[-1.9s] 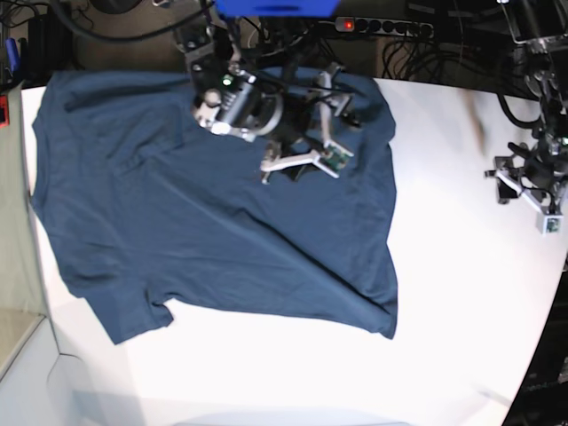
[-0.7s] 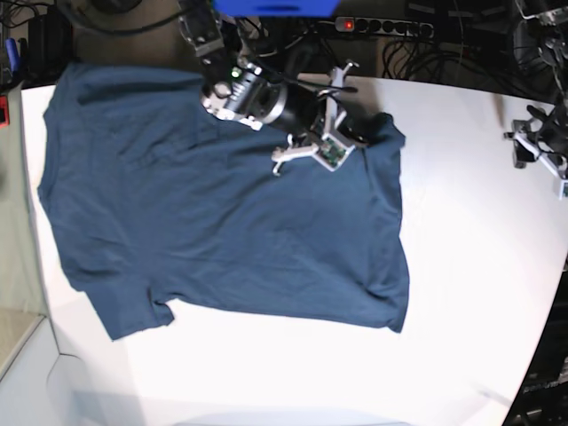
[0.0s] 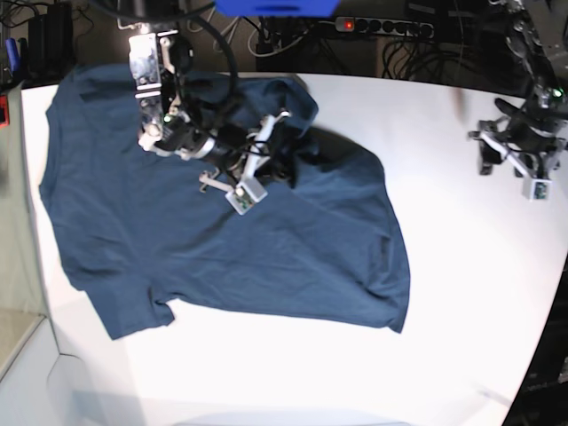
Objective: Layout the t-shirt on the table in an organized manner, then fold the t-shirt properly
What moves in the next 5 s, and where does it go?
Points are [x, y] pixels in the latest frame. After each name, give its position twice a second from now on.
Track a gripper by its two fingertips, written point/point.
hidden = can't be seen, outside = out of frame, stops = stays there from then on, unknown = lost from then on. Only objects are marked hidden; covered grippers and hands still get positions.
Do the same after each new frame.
blue t-shirt: [216, 203] [216, 203] [216, 203] [216, 203] [217, 203] [234, 198] [253, 188] [257, 190] [261, 191] [267, 196] [274, 204]
robot's left gripper: [515, 175]/[484, 172] [409, 164]/[366, 160] [365, 168]/[325, 168] [337, 169]/[321, 168] [357, 176]/[355, 176] [457, 140]/[455, 140] [494, 133]/[465, 125] [439, 227]/[428, 225] [385, 226]/[375, 224] [431, 240]/[421, 240] [457, 290]/[447, 290]
robot's right gripper: [291, 177]/[290, 177] [255, 172]/[230, 189] [247, 168]/[222, 185] [237, 167]/[213, 185] [238, 169]/[213, 186] [238, 164]/[214, 182] [237, 156]/[213, 174] [170, 213]/[170, 213] [148, 220]/[147, 220] [188, 261]/[187, 261] [179, 310]/[178, 310]

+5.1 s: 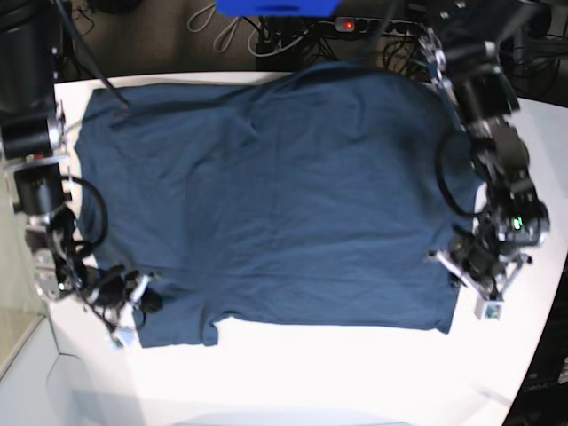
blue t-shirt: [275, 206] [278, 219] [281, 231] [284, 241] stops
robot's left gripper: [458, 282]/[447, 281] [434, 189]/[423, 186] [431, 210]/[421, 208] [428, 221]/[418, 219] [436, 230]/[425, 228] [446, 219]/[424, 214] [443, 208]/[421, 203] [442, 205]/[420, 200] stops
robot's right gripper: [162, 304]/[162, 304] [133, 208]/[133, 209] [134, 237]/[133, 237] [146, 272]/[145, 272] [143, 251]/[127, 260] [173, 233]/[155, 243] [174, 225]/[160, 232] [166, 230]/[164, 231] [157, 225]/[137, 237] [142, 203]/[122, 215] [138, 182]/[123, 192]

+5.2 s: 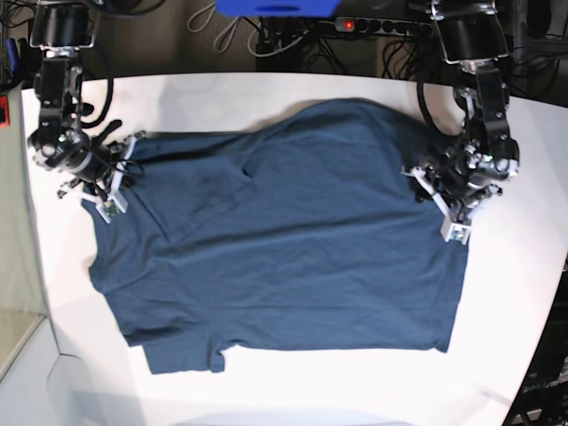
blue t-shirt: [280, 239] [280, 238] [274, 234] [267, 225] [265, 223] [265, 223] [265, 224] [265, 224] [265, 222] [262, 216] [261, 214]
robot's left gripper: [440, 203]/[418, 198] [439, 203]/[417, 198] [437, 200]/[415, 195] [437, 203]/[416, 199] [438, 200]/[416, 195] [437, 200]/[416, 195] [438, 200]/[416, 195] [437, 200]/[416, 196] [438, 201]/[416, 196] [447, 221]/[424, 215] [456, 208]/[433, 201]
robot's right gripper: [131, 187]/[129, 188] [117, 201]/[115, 202] [113, 150]/[111, 151] [112, 108]/[102, 117] [116, 161]/[84, 180] [139, 166]/[108, 180] [150, 168]/[130, 177] [129, 174]/[128, 174] [132, 105]/[130, 106] [129, 51]/[127, 52] [127, 17]/[98, 41]

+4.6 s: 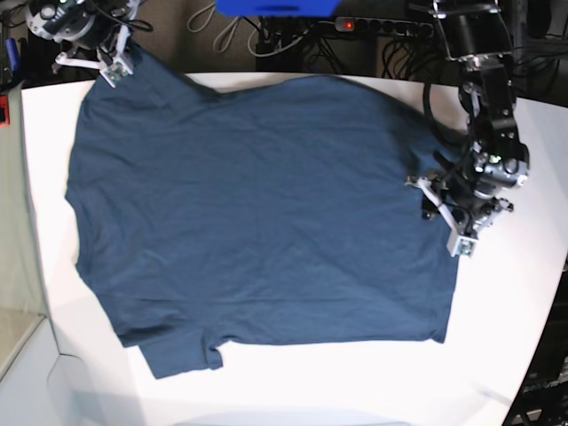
blue t-shirt: [261, 214] [261, 214] [262, 229] [264, 249] [261, 255] [256, 253] [256, 253] [256, 252] [251, 249] [246, 245] [241, 246]
robot's left gripper: [449, 221]/[425, 215] [452, 207]/[428, 200] [418, 215]/[397, 212] [416, 240]/[396, 238] [428, 287]/[406, 286] [481, 174]/[450, 177] [450, 171]/[418, 178] [427, 178]/[413, 182] [435, 187]/[434, 187] [392, 237]/[391, 236] [371, 267]/[337, 249]
robot's right gripper: [130, 50]/[126, 52] [109, 40]/[77, 62] [136, 146]/[108, 160] [127, 199]/[125, 199] [111, 212]/[109, 213] [109, 199]/[92, 209] [114, 187]/[98, 197] stops

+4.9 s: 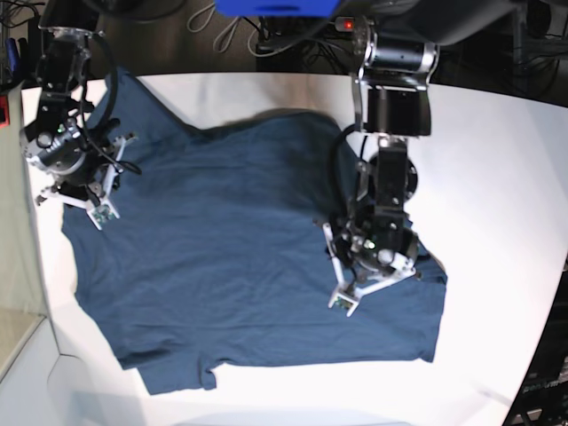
blue t-shirt: [241, 246] [241, 246] [241, 246] [241, 246] [243, 245] [247, 244] [250, 243] [266, 231] [283, 217] stops
robot's left gripper: [367, 257]/[348, 246] [420, 255]/[375, 241] [411, 235]/[381, 230] [419, 232]/[392, 230] [414, 226]/[388, 224] [402, 228]/[401, 228] [435, 192]/[434, 192] [494, 133]/[493, 133] [496, 103]/[474, 106] [469, 163]/[447, 166] [468, 141]/[447, 144]
robot's right gripper: [115, 188]/[98, 198] [115, 189]/[99, 198] [115, 188]/[99, 198] [115, 188]/[99, 198] [115, 188]/[99, 198] [115, 188]/[99, 198] [116, 188]/[100, 198] [126, 177]/[110, 187] [127, 174]/[110, 184] [130, 175]/[114, 186] [134, 174]/[119, 184]

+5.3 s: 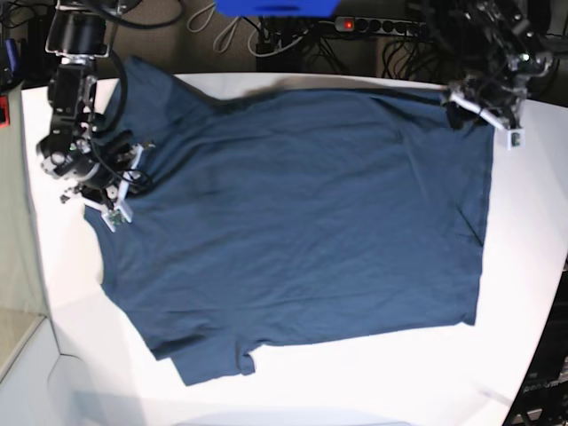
blue t-shirt: [288, 217] [291, 213] [291, 213] [291, 213] [291, 216] [283, 219] [276, 223] [269, 227] [263, 234] [258, 239] [255, 235]
robot's left gripper: [477, 121]/[456, 123] [532, 79]/[509, 80] [490, 196]/[465, 197] [409, 249]/[389, 254] [410, 279]/[393, 286] [388, 321]/[368, 326] [405, 266]/[384, 270] [414, 231]/[394, 235] [410, 262]/[389, 265] [401, 283]/[380, 287] [442, 263]/[418, 266]
robot's right gripper: [139, 182]/[124, 191] [139, 185]/[124, 194] [125, 203]/[109, 213] [144, 221]/[128, 230] [156, 225]/[142, 232] [146, 229]/[131, 234] [127, 248]/[111, 253] [148, 234]/[133, 238] [123, 231]/[108, 233] [113, 220]/[98, 223] [104, 224]/[86, 230]

